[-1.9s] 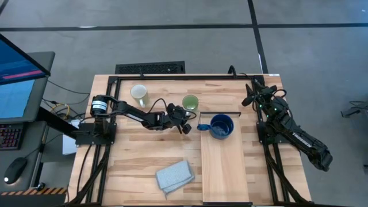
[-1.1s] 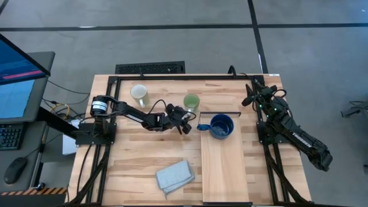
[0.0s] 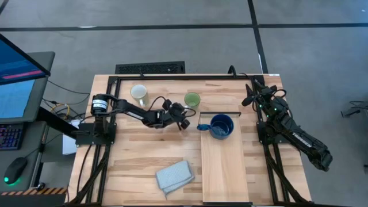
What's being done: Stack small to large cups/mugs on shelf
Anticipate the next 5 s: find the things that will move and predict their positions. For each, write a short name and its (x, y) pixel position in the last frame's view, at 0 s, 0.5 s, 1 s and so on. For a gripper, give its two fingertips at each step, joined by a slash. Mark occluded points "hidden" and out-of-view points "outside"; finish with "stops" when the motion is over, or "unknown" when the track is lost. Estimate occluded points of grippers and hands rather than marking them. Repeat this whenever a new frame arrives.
white mug with green interior: (192, 102) (192, 102) (191, 101) (187, 101) (184, 104) (187, 114) (190, 124) (204, 136) (217, 144) (223, 148) (225, 148)
robot's left gripper: (184, 108)/(187, 111) (186, 109)/(187, 110) (186, 109)/(187, 110) (181, 108)/(182, 109) (176, 112)/(176, 114) (177, 124)/(177, 125) (178, 132)/(179, 134) (192, 141)/(192, 143) (206, 148)/(206, 150) (210, 152)/(210, 154) (213, 153)/(213, 155)

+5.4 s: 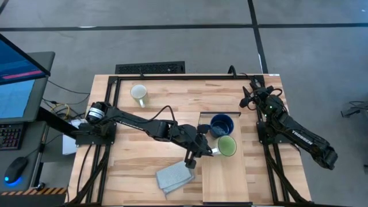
robot's left gripper: (214, 152)/(213, 154) (213, 153)/(212, 156) (213, 151)/(212, 154) (212, 148)/(212, 150) (210, 146)/(210, 149) (211, 143)/(210, 146) (211, 143)/(211, 145) (210, 143)/(210, 145) (211, 139)/(209, 147) stops

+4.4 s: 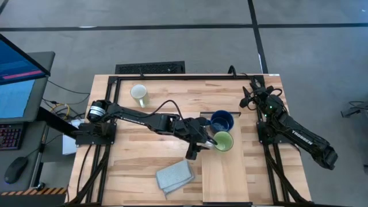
robot's left gripper: (211, 140)/(209, 148) (213, 139)/(211, 147) (212, 139)/(210, 147) (211, 142)/(209, 150) (212, 140)/(210, 147) (206, 136)/(205, 144) (184, 113)/(184, 122) (169, 102)/(170, 111) (161, 95)/(162, 103) (144, 82)/(148, 88) (137, 80)/(141, 85)

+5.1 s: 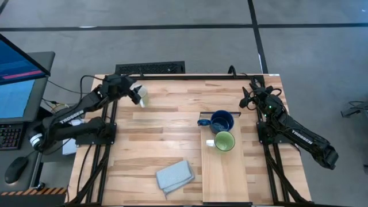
robot's left gripper: (137, 81)/(142, 85) (137, 80)/(141, 85) (137, 81)/(141, 85) (139, 83)/(142, 88) (142, 85)/(145, 91) (135, 80)/(138, 85) (136, 83)/(139, 88) (135, 85)/(138, 90) (132, 83)/(136, 88) stops

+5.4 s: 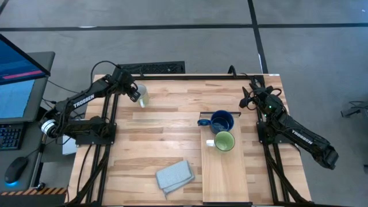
small white mug: (140, 95) (143, 101) (147, 106) (157, 118) (164, 131) (171, 144) (174, 148) stops
robot's left gripper: (132, 86)/(135, 89) (134, 88)/(135, 88) (143, 95)/(143, 95) (156, 107)/(156, 107) (164, 120)/(164, 120) (177, 137)/(177, 137) (181, 140)/(181, 140) stops

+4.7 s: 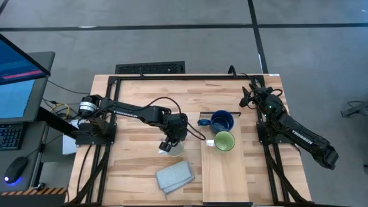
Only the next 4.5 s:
robot's left gripper: (180, 140)/(179, 142) (181, 138)/(179, 142) (182, 132)/(178, 141) (177, 121)/(176, 132) (168, 125)/(169, 135) (161, 136)/(161, 146) (159, 143)/(160, 152) (162, 146)/(163, 155) (163, 146)/(164, 156) (164, 144)/(166, 153)

